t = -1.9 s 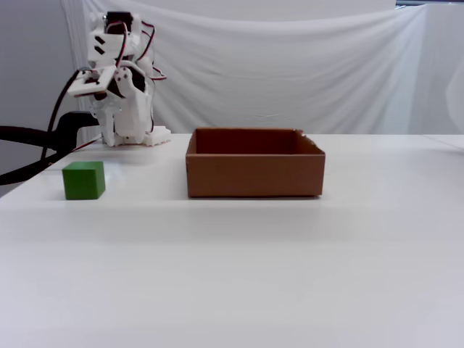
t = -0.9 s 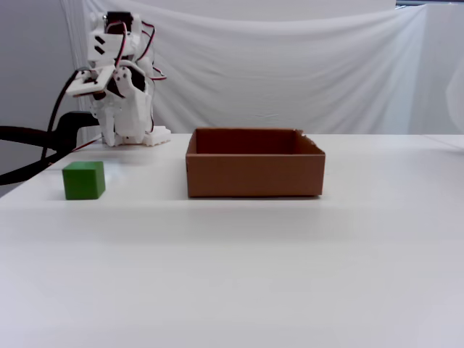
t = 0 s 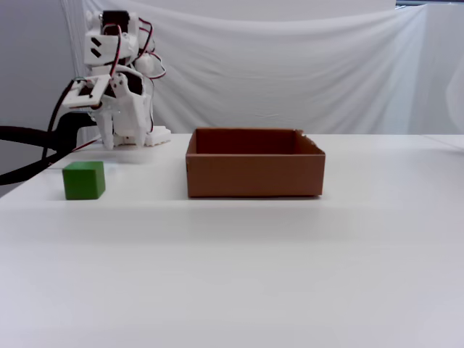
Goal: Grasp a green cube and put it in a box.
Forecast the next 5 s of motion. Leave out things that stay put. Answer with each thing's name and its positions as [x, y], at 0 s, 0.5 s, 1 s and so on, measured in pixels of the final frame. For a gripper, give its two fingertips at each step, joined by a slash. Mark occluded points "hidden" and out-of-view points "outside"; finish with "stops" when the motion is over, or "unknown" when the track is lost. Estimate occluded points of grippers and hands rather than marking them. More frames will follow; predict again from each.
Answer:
green cube: [84, 180] [84, 180] [84, 180] [84, 180] [84, 180] [83, 180] [83, 180] [80, 180] [87, 171] [126, 133] [189, 123]
white robot gripper: [109, 149]/[141, 146] [94, 120]/[137, 117] [66, 137]/[116, 135] [57, 154]/[109, 154] [60, 173]/[111, 174] [61, 178]/[108, 181] [63, 184]/[104, 188] [61, 184]/[99, 190] [67, 166]/[107, 174] [108, 131]/[149, 135] [171, 123]/[209, 124]

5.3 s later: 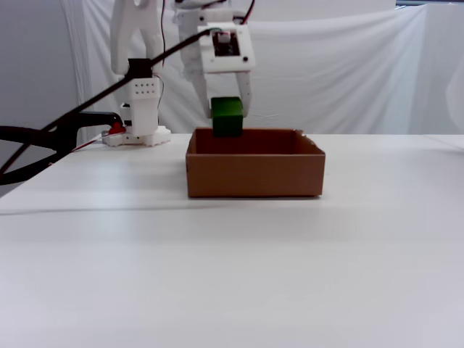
green cube: [227, 116] [231, 139] [234, 162] stops
white robot gripper: [210, 117]/[245, 117] [214, 139]/[249, 138] [219, 161]/[254, 160] [209, 145]/[250, 143] [152, 91]/[198, 85] [94, 100]/[133, 92] [91, 121]/[125, 116] [100, 140]/[131, 138] [105, 147]/[134, 147] [106, 148]/[132, 148] [105, 148]/[130, 148]

